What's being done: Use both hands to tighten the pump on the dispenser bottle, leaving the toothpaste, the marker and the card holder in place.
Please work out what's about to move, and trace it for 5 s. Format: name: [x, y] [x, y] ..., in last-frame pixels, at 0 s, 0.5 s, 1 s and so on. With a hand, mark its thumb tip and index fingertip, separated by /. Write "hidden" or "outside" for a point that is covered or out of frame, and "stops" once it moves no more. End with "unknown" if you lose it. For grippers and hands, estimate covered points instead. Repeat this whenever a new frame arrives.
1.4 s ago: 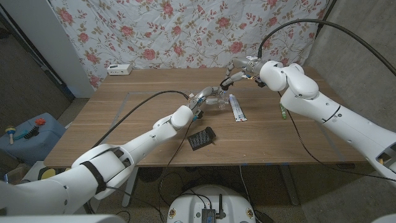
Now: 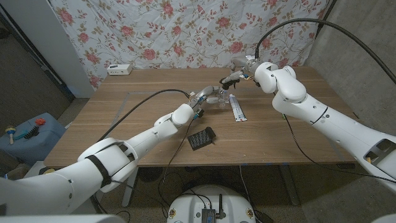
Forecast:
right robot hand: [222, 82]/[231, 74] [223, 82]/[232, 73] [223, 81]/[233, 73] [224, 81]/[234, 73] [225, 80]/[235, 74] [225, 78]/[235, 73] [224, 77]/[235, 72] [223, 76]/[235, 70] [226, 75]/[236, 68] [231, 76]/[235, 68] [235, 80]/[235, 68]

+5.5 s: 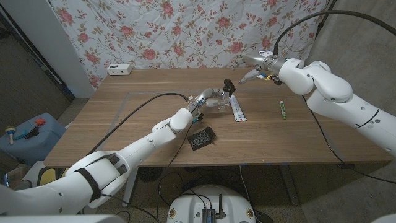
right robot hand: [239, 83]/[232, 69] [241, 85]/[228, 71] [240, 87]/[226, 73] [239, 88]/[226, 76] [239, 89]/[227, 78] [240, 90]/[228, 80] [240, 90]/[228, 81] [239, 89]/[229, 82] [237, 88]/[229, 82] [234, 87]/[230, 82] [230, 87]/[231, 80]

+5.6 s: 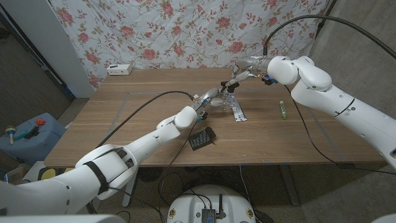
right robot hand: [225, 85]/[232, 79] [223, 84]/[234, 76] [222, 84]/[234, 76] [223, 84]/[234, 76] [223, 83]/[235, 76] [223, 82]/[236, 76] [224, 81]/[236, 76] stops

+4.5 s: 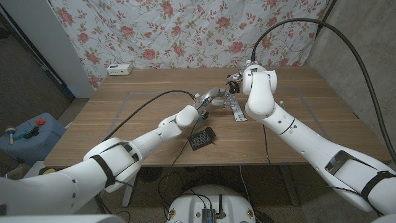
right robot hand: [227, 79]/[239, 75] [226, 79]/[239, 75] [225, 78]/[239, 73] [224, 77]/[239, 71] [223, 76]/[238, 69] [228, 78]/[238, 69] [235, 80]/[236, 70] [240, 82]/[235, 70] [241, 83]/[233, 72] [241, 84]/[232, 75] [240, 84]/[231, 78]

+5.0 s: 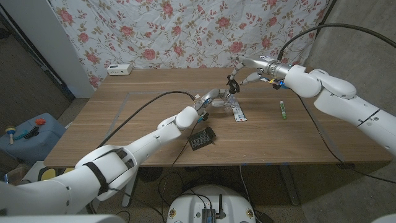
right robot hand: [240, 84]/[231, 78] [240, 85]/[230, 79] [241, 86]/[229, 79] [242, 87]/[228, 79] [242, 88]/[228, 79] [241, 89]/[229, 79] [239, 89]/[229, 79] [238, 89]/[230, 79] [236, 88]/[231, 79] [233, 87]/[233, 78] [230, 86]/[234, 77]

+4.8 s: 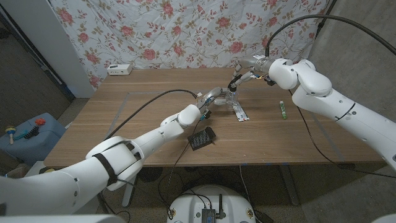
right robot hand: [231, 86]/[233, 77] [229, 85]/[235, 76] [228, 84]/[236, 75] [227, 82]/[237, 74] [227, 81]/[236, 73] [226, 80]/[236, 72] [226, 78]/[234, 71] [227, 79]/[232, 69] [228, 82]/[232, 70] [228, 87]/[233, 72] [228, 89]/[235, 74]

